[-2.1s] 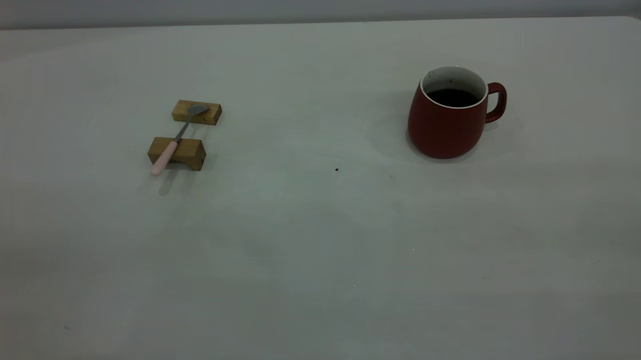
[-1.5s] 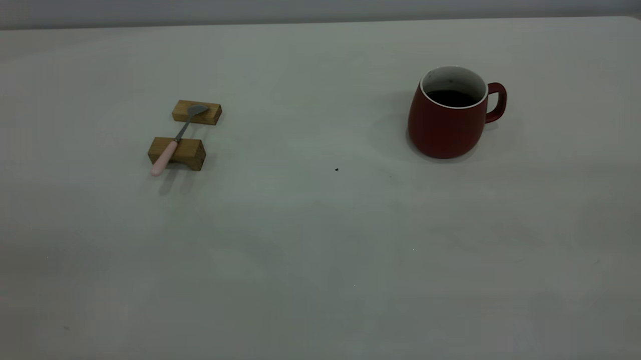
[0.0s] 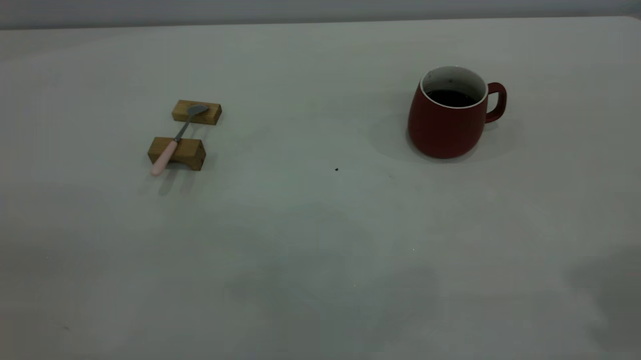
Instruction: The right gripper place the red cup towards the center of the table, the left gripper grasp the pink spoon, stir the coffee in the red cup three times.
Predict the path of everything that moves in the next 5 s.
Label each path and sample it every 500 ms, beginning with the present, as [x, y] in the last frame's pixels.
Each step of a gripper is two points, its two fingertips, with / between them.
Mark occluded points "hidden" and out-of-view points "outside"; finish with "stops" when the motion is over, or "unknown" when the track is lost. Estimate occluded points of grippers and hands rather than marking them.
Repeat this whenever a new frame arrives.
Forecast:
red cup: [452, 112] [452, 112] [452, 112] [452, 112] [444, 111] [418, 113] [375, 120] [339, 128] [330, 130] stops
robot's right gripper: outside [623, 35]/outside [533, 74]/[545, 44] [506, 95]/[507, 63] [491, 112]/[484, 80] [458, 120]/[452, 88] [405, 125]/[404, 92] [356, 132]/[361, 100] [375, 37]/[399, 20] outside outside

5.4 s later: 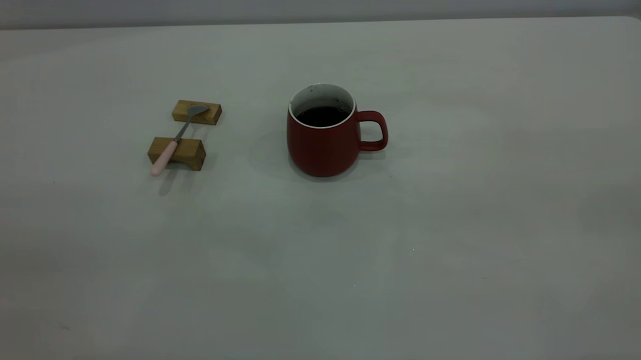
pink-handled spoon: [178, 140] [178, 140] [178, 140] [178, 140] [178, 140] [178, 140] [178, 140] [178, 140] [178, 140] [178, 119] [261, 38]
robot's left gripper: outside outside outside outside outside outside [32, 109]/[92, 106] [118, 150]/[168, 150] [145, 175]/[180, 176] [163, 150]/[175, 148] [285, 29]/[293, 18]

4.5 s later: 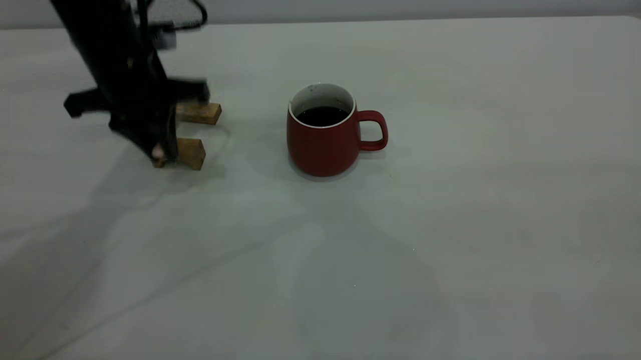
pink-handled spoon: [174, 122] [258, 41] [311, 11] [329, 70] [334, 93] [321, 108] [328, 104] [335, 98] [323, 114] [330, 111] [319, 118]
robot's left gripper: [162, 153]/[174, 152] [279, 37]/[287, 26] outside [354, 46]/[356, 37] [356, 71]/[357, 61] [345, 95]/[348, 87] [366, 80]/[369, 70] [347, 82]/[350, 72] [349, 101]/[354, 93] [357, 83]/[361, 73] [339, 107]/[344, 98]

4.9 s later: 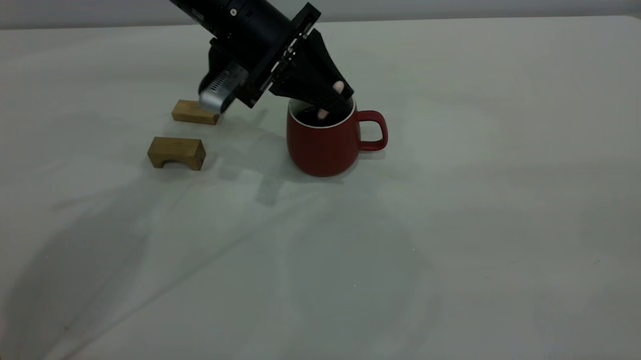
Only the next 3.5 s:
pink-handled spoon: [319, 120] [318, 113] [336, 113] stops
robot's left gripper: [341, 111]/[347, 102] [340, 104]/[347, 91] [275, 62]/[301, 40] outside outside outside outside outside

